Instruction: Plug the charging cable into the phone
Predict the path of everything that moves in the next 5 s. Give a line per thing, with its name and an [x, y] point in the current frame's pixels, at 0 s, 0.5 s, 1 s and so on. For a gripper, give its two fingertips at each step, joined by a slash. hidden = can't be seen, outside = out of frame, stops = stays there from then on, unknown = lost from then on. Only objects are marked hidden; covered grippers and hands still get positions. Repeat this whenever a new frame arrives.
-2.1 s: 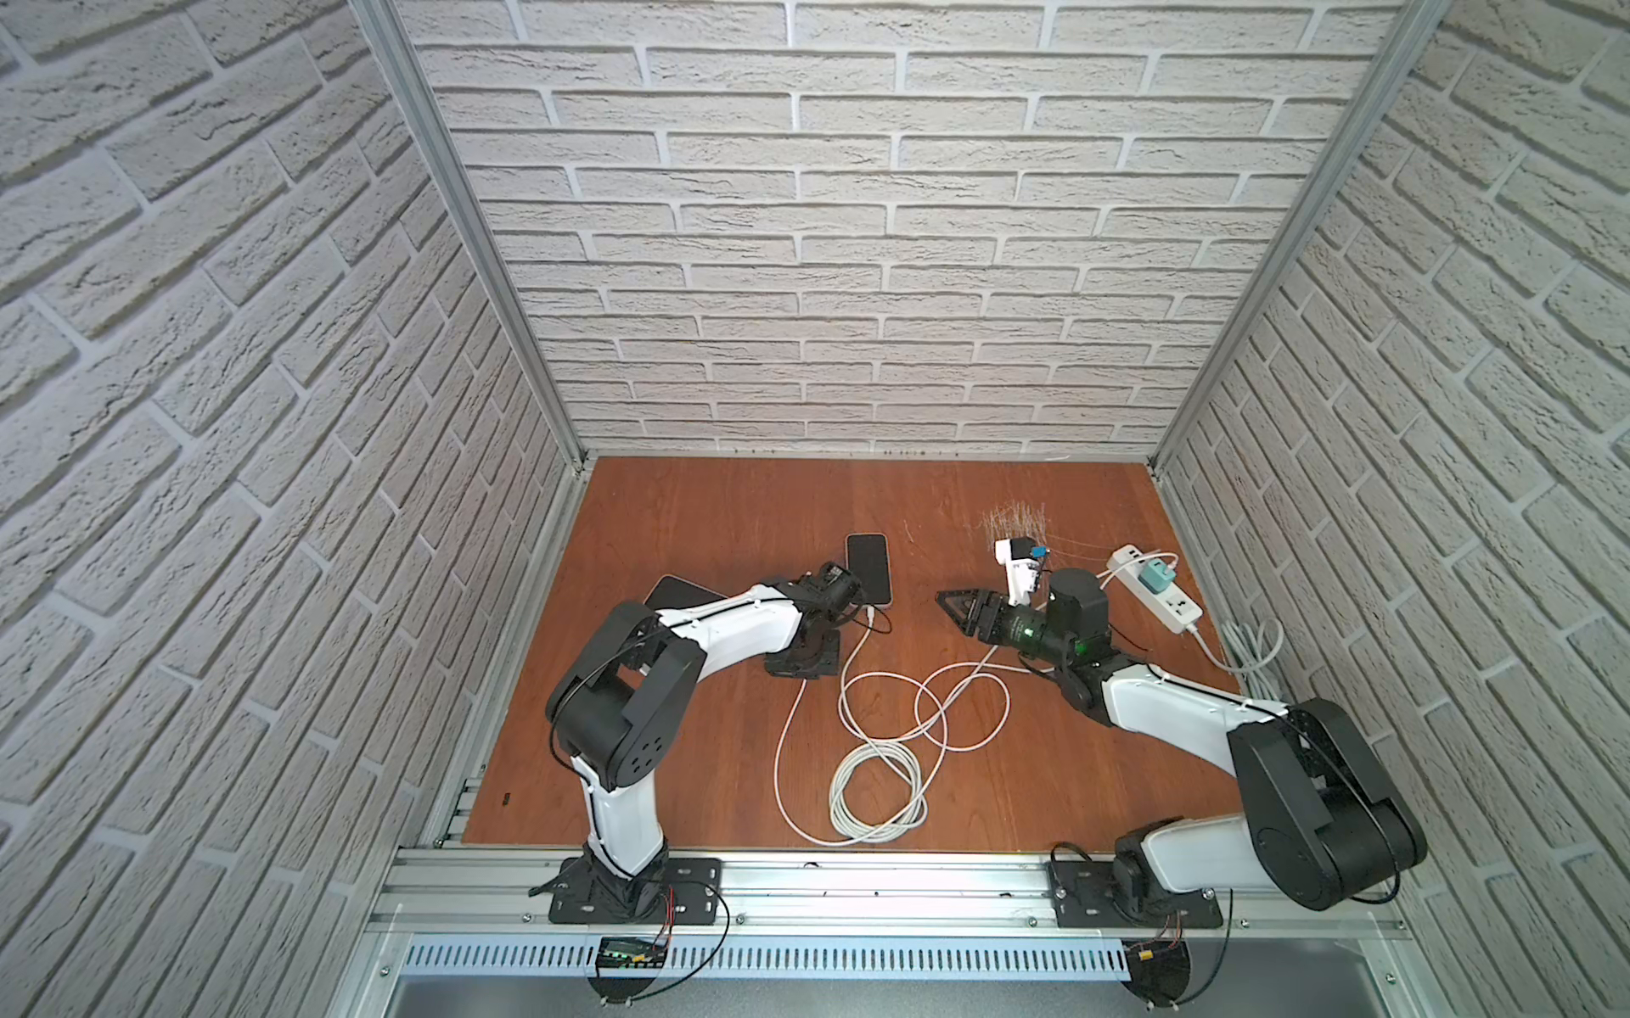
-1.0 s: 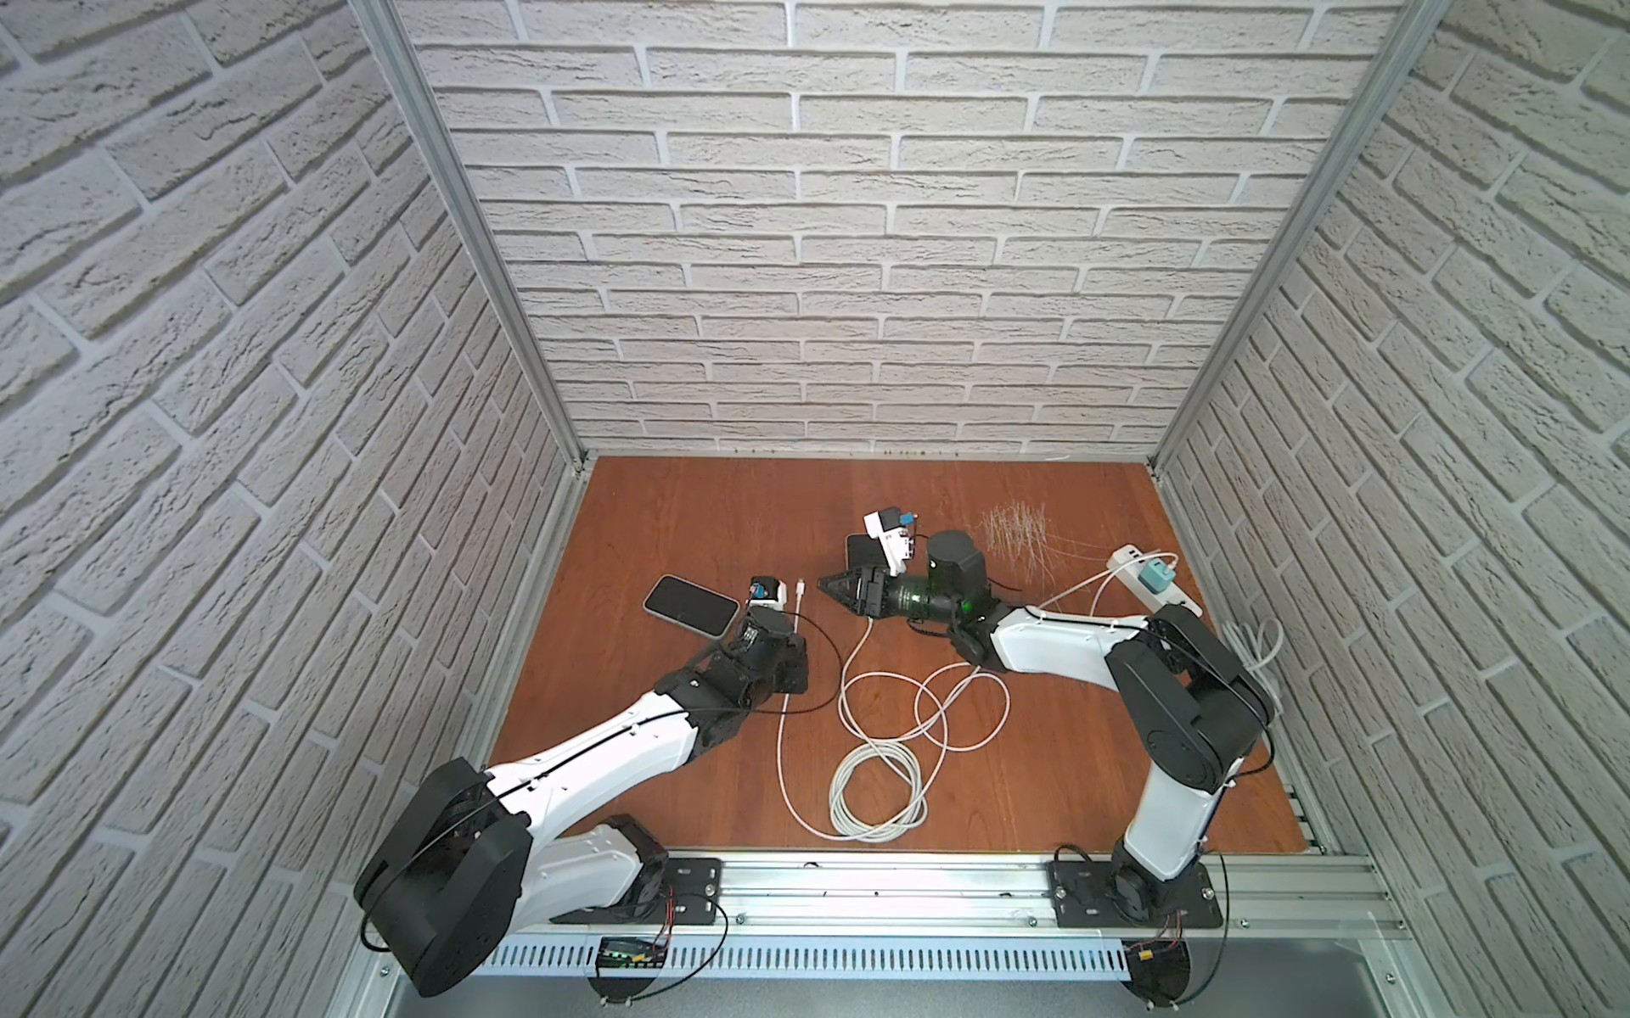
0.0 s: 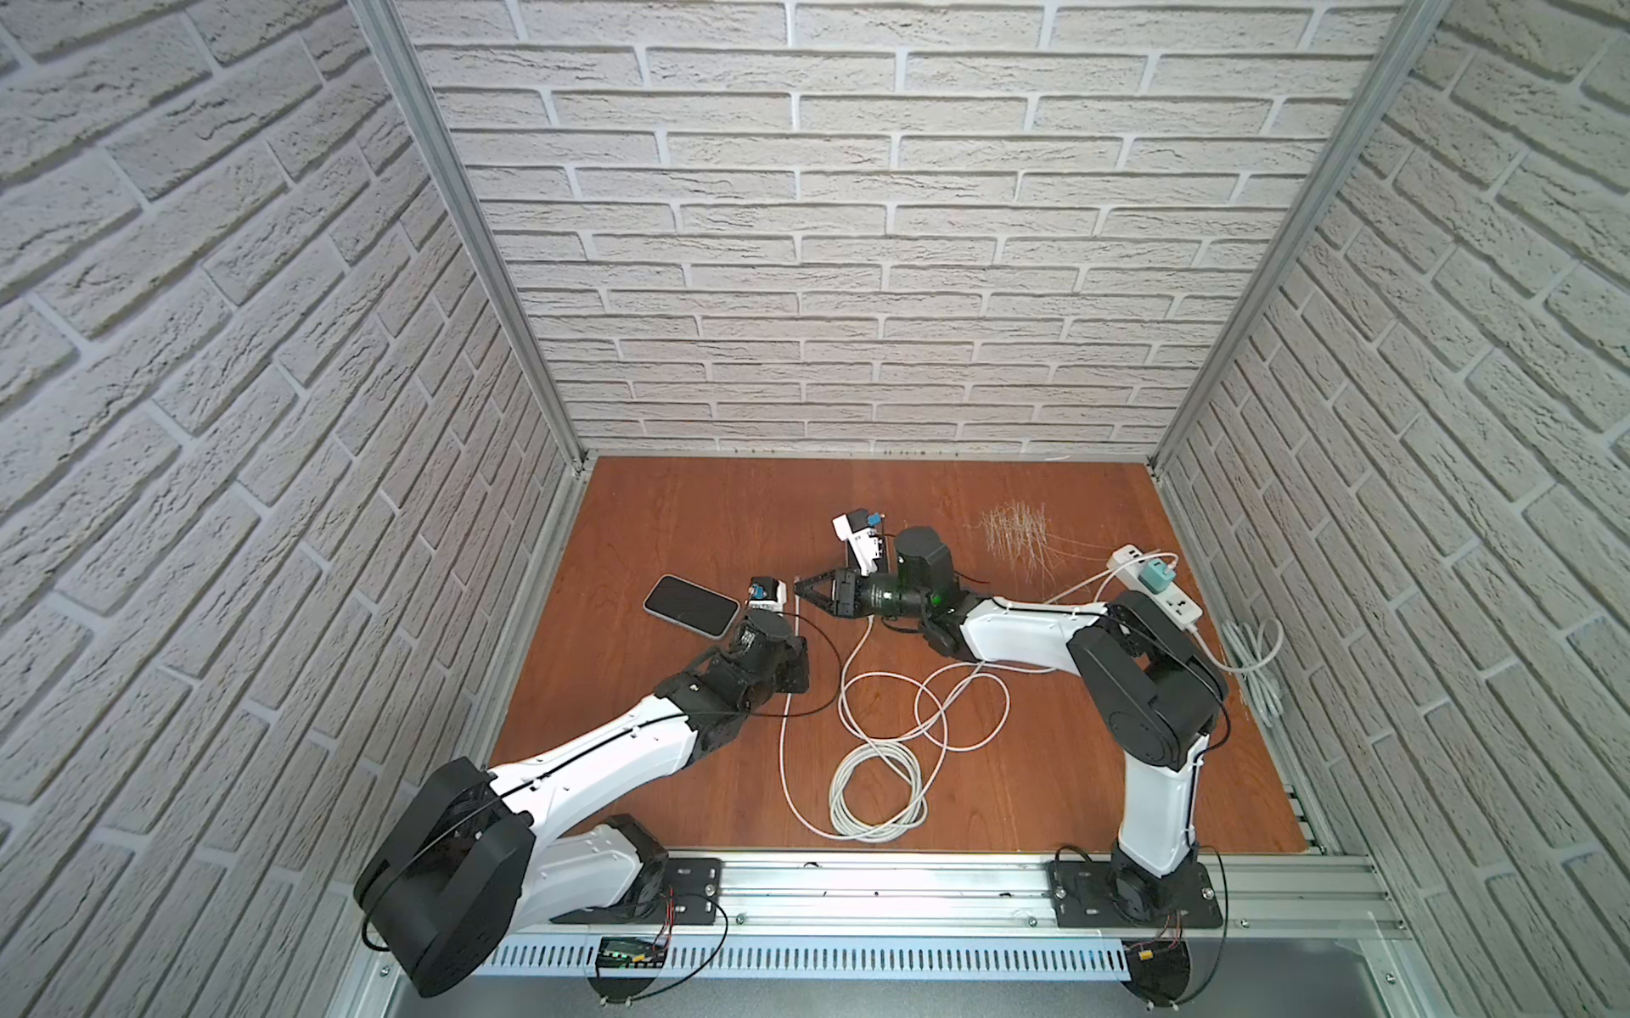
robot's left gripper: [796, 639]/[797, 639] [795, 641]/[796, 641] [795, 641]/[796, 641] [795, 641]/[796, 641] [793, 640]/[797, 640] [700, 620]/[752, 591] [660, 631]/[697, 586] [668, 627]/[699, 581] stops

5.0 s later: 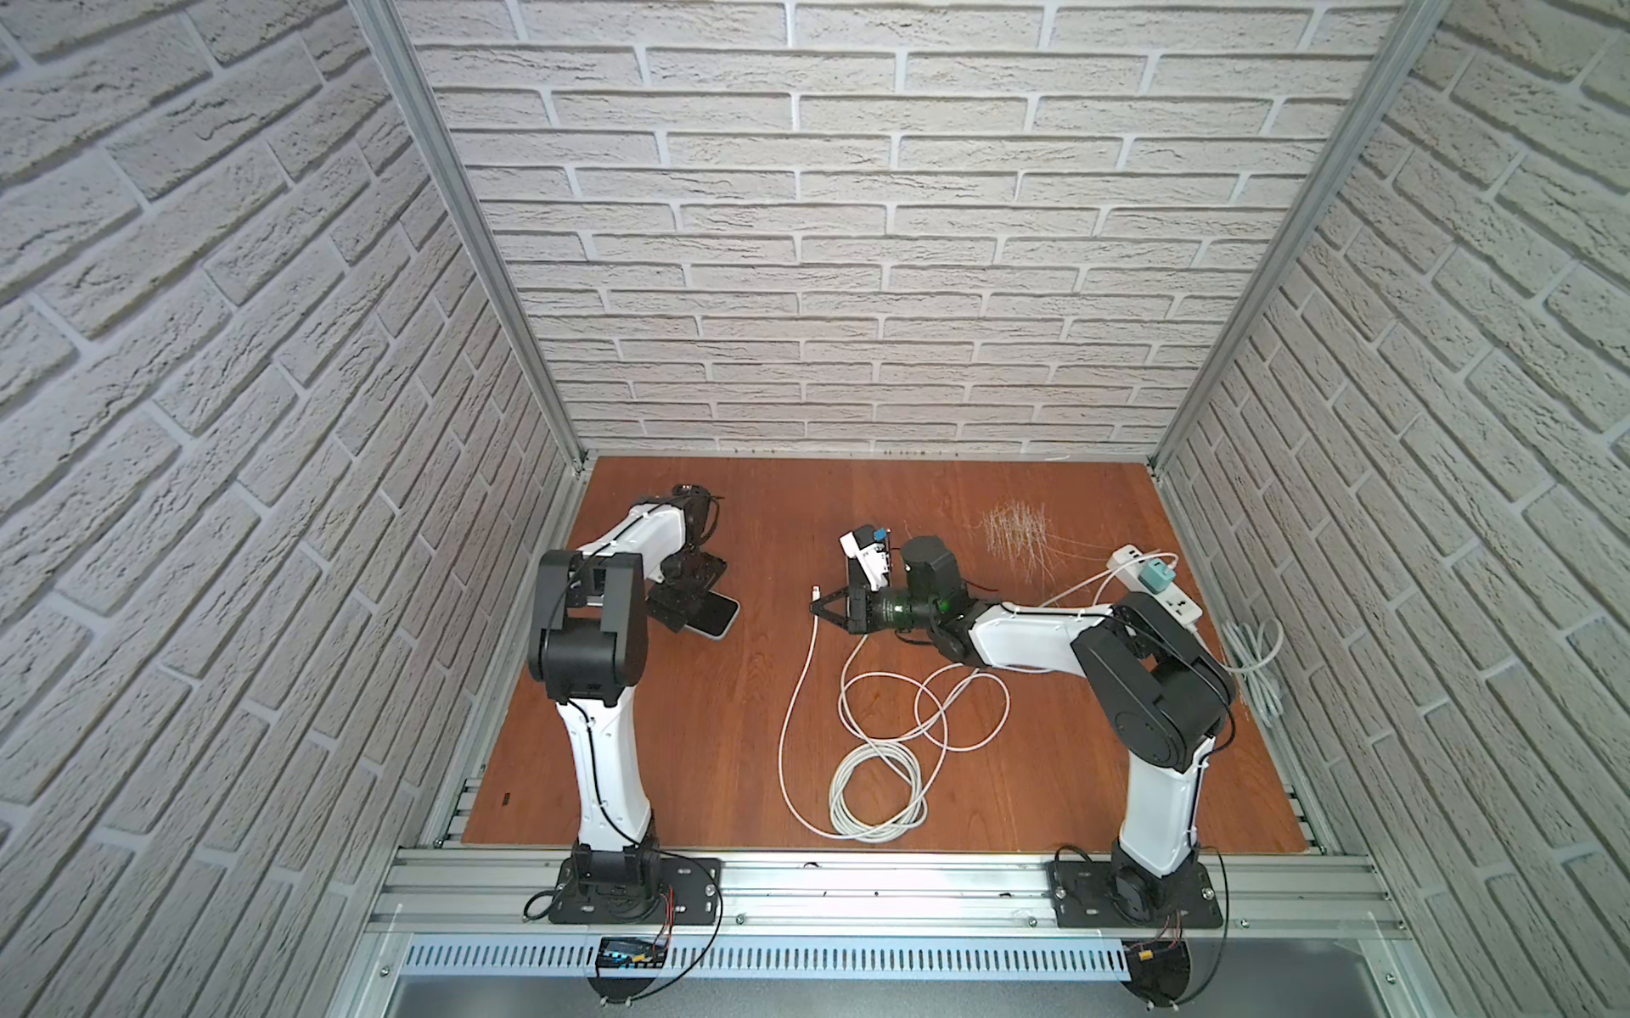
black smartphone: [690, 606] [707, 606] [753, 574] [780, 547] [791, 545] [802, 547] stops
robot's left gripper: [679, 625]/[707, 586] [687, 619]/[715, 586] [747, 560]/[784, 534] [760, 541]/[801, 521] [772, 539]/[812, 520] [783, 539]/[824, 521] stops

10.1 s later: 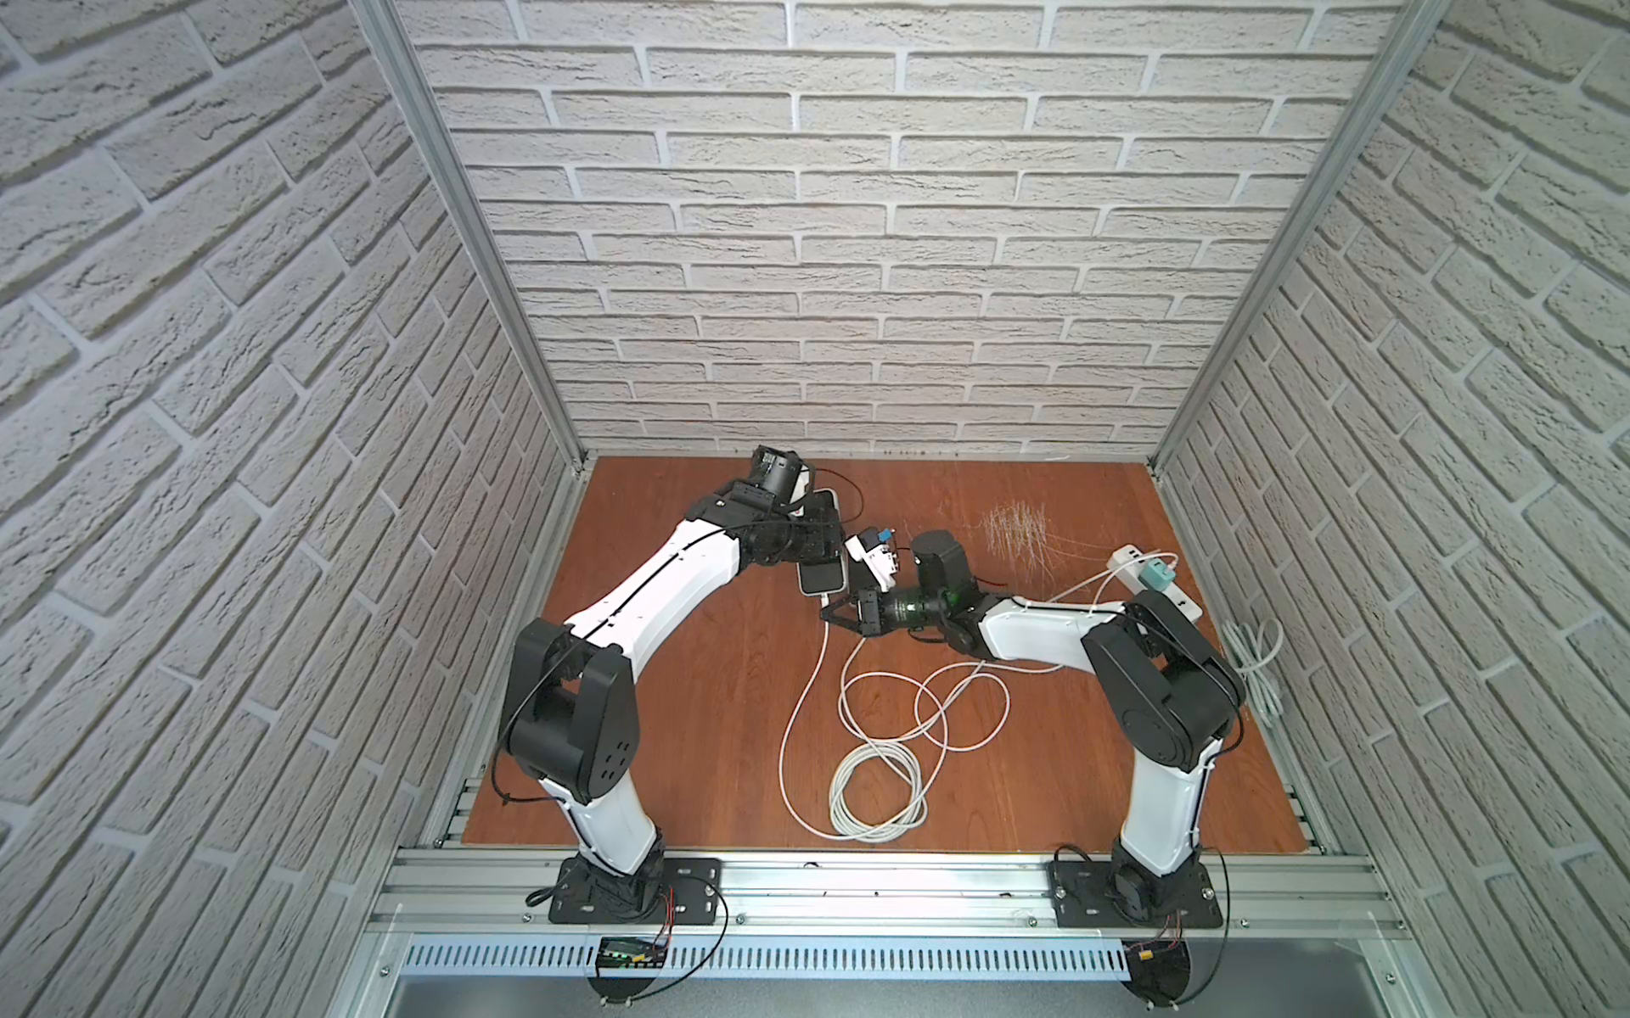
robot's left gripper: [801, 544]/[844, 538] [805, 547]/[848, 542] [806, 550]/[849, 545] [811, 553]/[854, 547] [814, 555]/[857, 550] [809, 563]/[852, 556] [785, 564]/[827, 555] [793, 572]/[833, 566] [796, 572]/[846, 566] [660, 572]/[726, 563] [620, 614]/[674, 604]
robot's right gripper: [823, 612]/[825, 611] [826, 615]/[828, 614] [829, 617]/[831, 617] [831, 616]/[833, 616] [833, 616]/[835, 616] [829, 608]/[840, 608] [852, 605]/[870, 600] [878, 599]/[899, 597] [883, 597]/[908, 597] [1037, 554]/[1103, 562] [1071, 613]/[1127, 623]

